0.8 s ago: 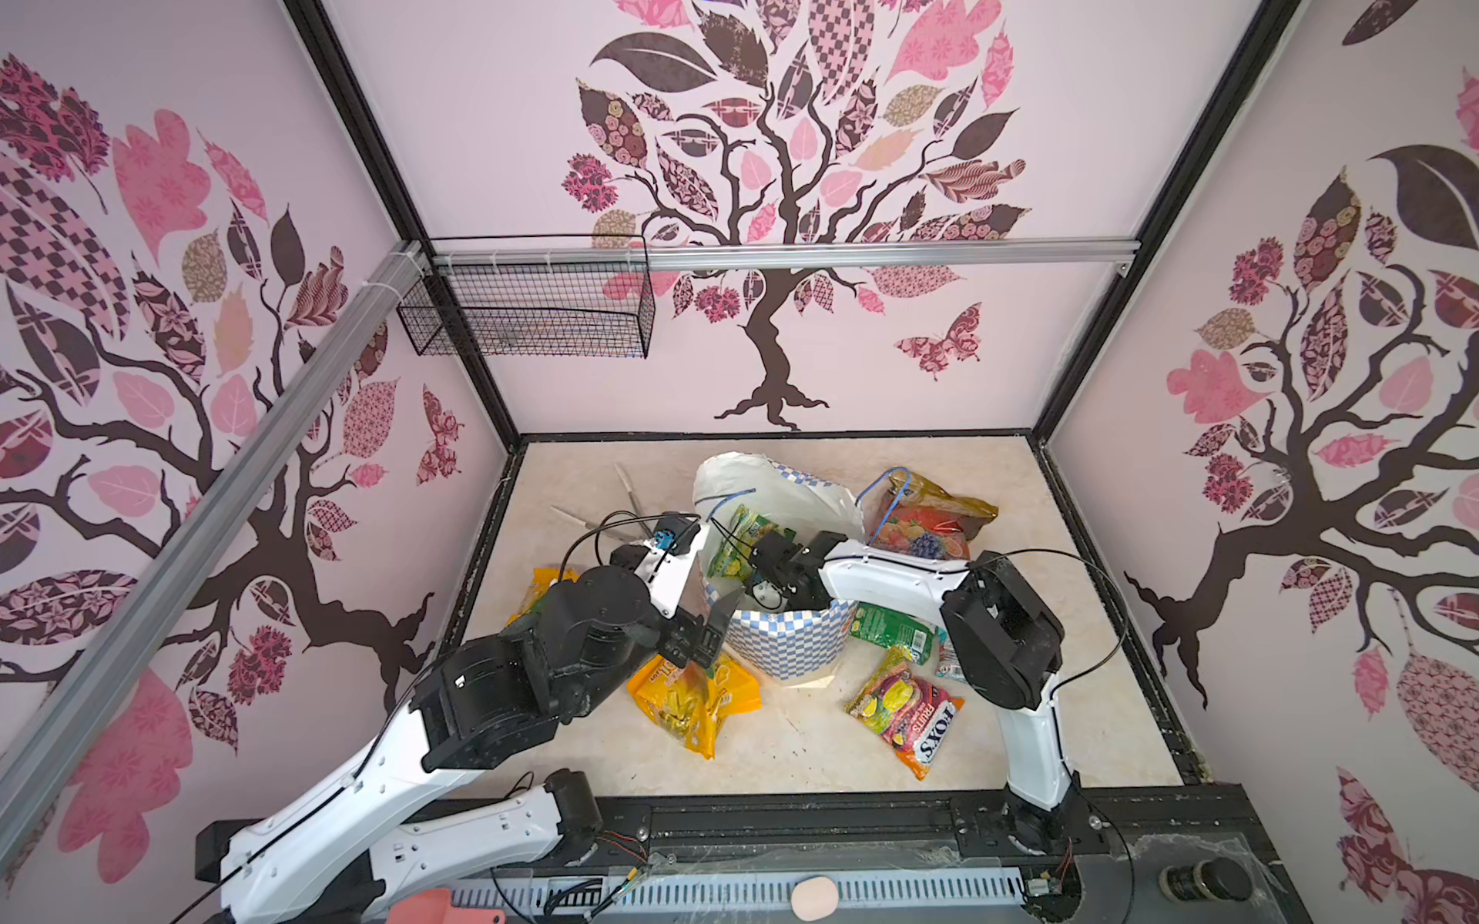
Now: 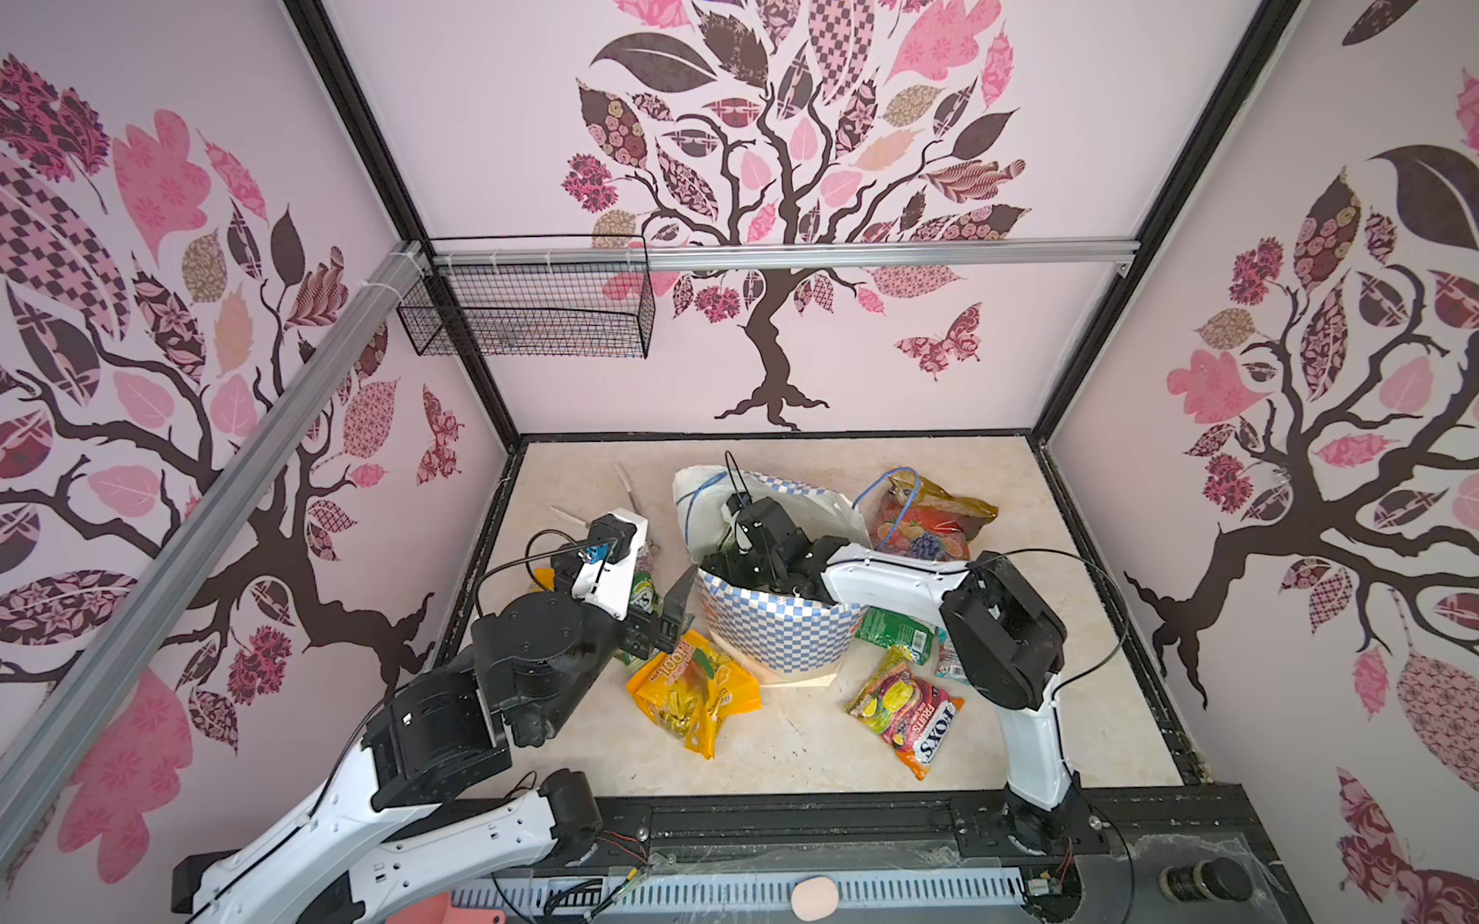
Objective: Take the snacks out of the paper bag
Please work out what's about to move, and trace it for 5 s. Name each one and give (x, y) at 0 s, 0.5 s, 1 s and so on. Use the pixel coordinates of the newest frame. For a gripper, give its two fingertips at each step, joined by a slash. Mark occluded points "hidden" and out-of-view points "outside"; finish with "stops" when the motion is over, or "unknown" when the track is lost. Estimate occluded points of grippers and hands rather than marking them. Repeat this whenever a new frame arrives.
green and yellow snack packet: (735, 561) (736, 560) (738, 558) (741, 556) (743, 553) (743, 548) (737, 544) (732, 544) (732, 543) (744, 522) (760, 495)
robot's left gripper: (628, 534)/(699, 567) (632, 531)/(704, 566) (643, 528)/(714, 564) (654, 523)/(724, 560) stops
robot's right gripper: (699, 573)/(746, 559) (713, 602)/(752, 588) (732, 597)/(740, 594) (740, 558)/(745, 557) (756, 531)/(760, 530) (724, 561)/(770, 549) (715, 571)/(762, 558) (723, 571)/(742, 567) (732, 569)/(741, 568) (737, 539)/(746, 538) (751, 507)/(760, 506)

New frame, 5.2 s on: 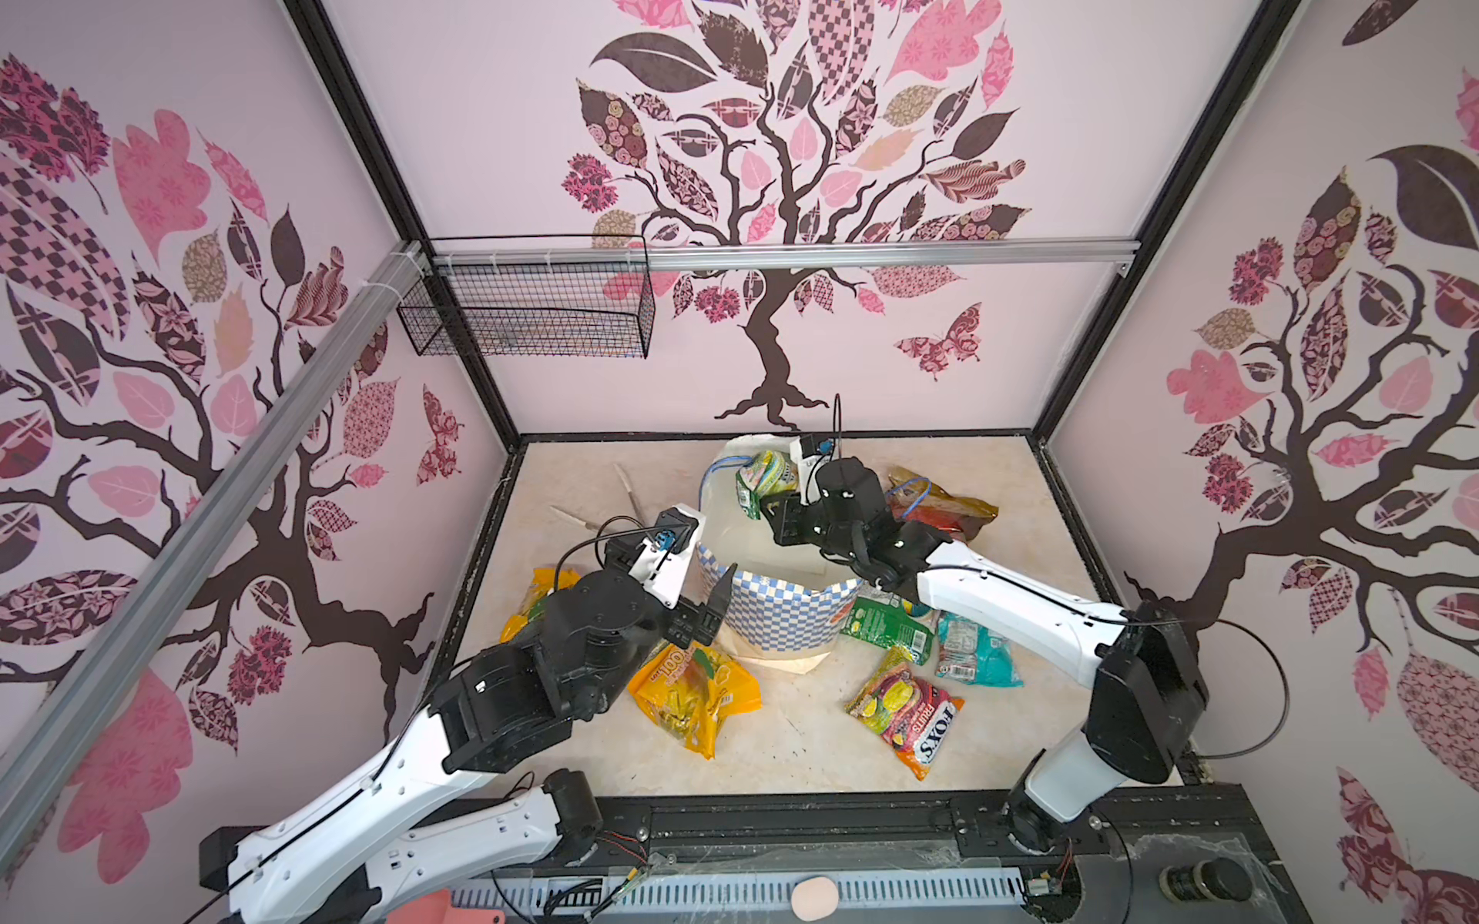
green and yellow snack packet: (767, 483) (776, 463) (800, 400) (919, 317) (890, 398) (866, 463) (864, 477) (864, 492) stops
robot's left gripper: (669, 529)/(735, 567) (680, 531)/(745, 571) (713, 529)/(774, 575) (748, 549)/(802, 600) (737, 549)/(793, 600) (722, 549)/(780, 598) (714, 543)/(774, 590) (681, 525)/(747, 565) (591, 527)/(668, 542) (504, 554)/(578, 543) (522, 572)/(582, 555)
robot's right gripper: (762, 502)/(771, 501) (776, 487)/(785, 487) (787, 427)/(796, 427) (906, 336)/(914, 340) (882, 420)/(887, 425) (854, 486)/(859, 491) (849, 487)/(867, 504) (897, 431)/(930, 453) (975, 519)/(1027, 546) (983, 565)/(1041, 591) (964, 551)/(1022, 567)

